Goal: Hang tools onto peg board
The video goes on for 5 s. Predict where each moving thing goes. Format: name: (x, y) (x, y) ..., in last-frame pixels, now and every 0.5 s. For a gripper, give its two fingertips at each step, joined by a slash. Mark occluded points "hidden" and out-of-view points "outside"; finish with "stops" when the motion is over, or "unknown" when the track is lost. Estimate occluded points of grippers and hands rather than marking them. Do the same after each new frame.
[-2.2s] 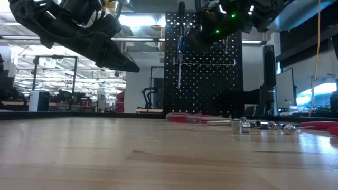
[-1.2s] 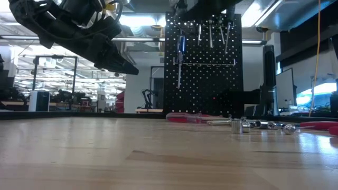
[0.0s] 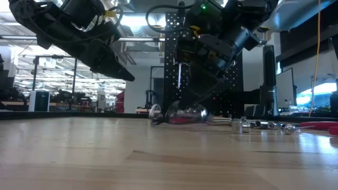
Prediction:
red-handled screwdriver: (198, 118) (198, 118) (198, 118) (198, 118) (199, 116) (204, 103) (203, 75) (201, 46) (190, 48) (189, 54) (191, 56)
robot's right gripper: (181, 102)/(181, 105) (201, 65)/(200, 75) (211, 84)/(214, 86) (210, 116)/(212, 115) (212, 122)/(213, 121) (209, 99)/(209, 98) (210, 64)/(211, 64) (202, 46)/(203, 46) (186, 50)/(187, 50) (189, 60)/(190, 60) (192, 61)/(193, 61)

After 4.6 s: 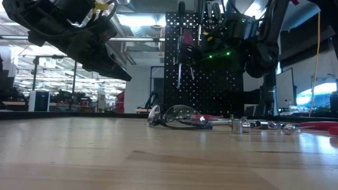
red-handled screwdriver: (190, 54) (191, 57) (191, 62) (189, 63) (191, 63) stops
robot's right gripper: (190, 60)/(191, 60) (191, 61)/(192, 62) (192, 65)/(192, 66) (190, 69)/(191, 69) (192, 72)/(194, 72) (193, 66)/(195, 66) (192, 73)/(200, 73) (191, 63)/(199, 64) (188, 45)/(197, 45) (191, 58)/(198, 58) (247, 102)/(248, 101)

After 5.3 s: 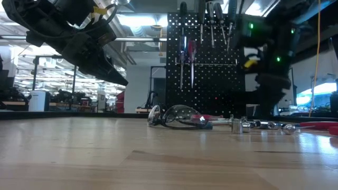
red-handled screwdriver: (222, 119) (222, 119) (222, 119) (224, 114) (222, 80) (220, 48) (218, 45) (207, 52) (205, 62) (204, 64) (203, 65)
robot's right gripper: (264, 115)/(264, 113) (253, 118)/(255, 117) (253, 123)/(254, 123) (253, 120)/(253, 119) (247, 90)/(247, 90) (230, 46)/(230, 46) (219, 58)/(219, 58) (204, 65)/(204, 65) (204, 77)/(205, 77) stops

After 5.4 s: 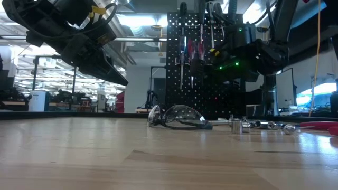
red T-handle hex key: (321, 126) (321, 126) (321, 126) (321, 126) (321, 126) (321, 126) (321, 126) (320, 126) (316, 126) (315, 127) (308, 126)
robot's right gripper: (202, 78)/(203, 79) (204, 80)/(207, 81) (200, 75)/(207, 77) (197, 52)/(205, 54) (208, 47)/(212, 51) (260, 83)/(261, 87) (314, 106)/(318, 108) (337, 112)/outside (337, 120)/outside (332, 118)/(337, 120) (324, 126)/(330, 127)

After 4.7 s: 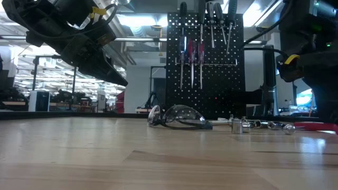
red T-handle hex key: (314, 127) (305, 126) (299, 122) (279, 99) (224, 56) (186, 51) (185, 52) (185, 52) (187, 46) (187, 31) (177, 1)
robot's left gripper: (127, 84)/(124, 83) (127, 84)/(124, 83) (127, 84)/(124, 83) (130, 80)/(128, 77) (149, 47)/(150, 39) (158, 51)/(160, 42) (173, 62)/(176, 53) (174, 64)/(176, 57) (174, 62)/(174, 62) (172, 46)/(172, 46) (159, 11)/(159, 11)
robot's right gripper: (330, 117)/(335, 120) (320, 128)/(326, 129) (315, 127)/(318, 127) (304, 97)/(306, 97) (233, 57)/(236, 59) (198, 54)/(201, 54) (196, 56)/(199, 55) (195, 56)/(199, 55) (195, 56)/(199, 55) (209, 37)/(215, 38) (214, 35)/(219, 39)

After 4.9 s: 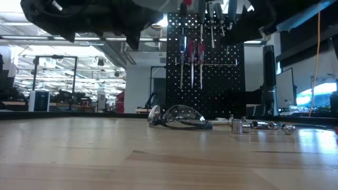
red T-handle hex key: (177, 1) hidden hidden hidden hidden hidden hidden hidden hidden (163, 0) (165, 0)
robot's left gripper: (162, 16)/(162, 16) (156, 2)/(156, 2) outside outside outside outside outside outside outside (159, 5)/outside (157, 8)/(157, 8)
robot's right gripper: (221, 39)/(226, 40) outside/(194, 5) outside outside outside outside outside outside outside outside outside

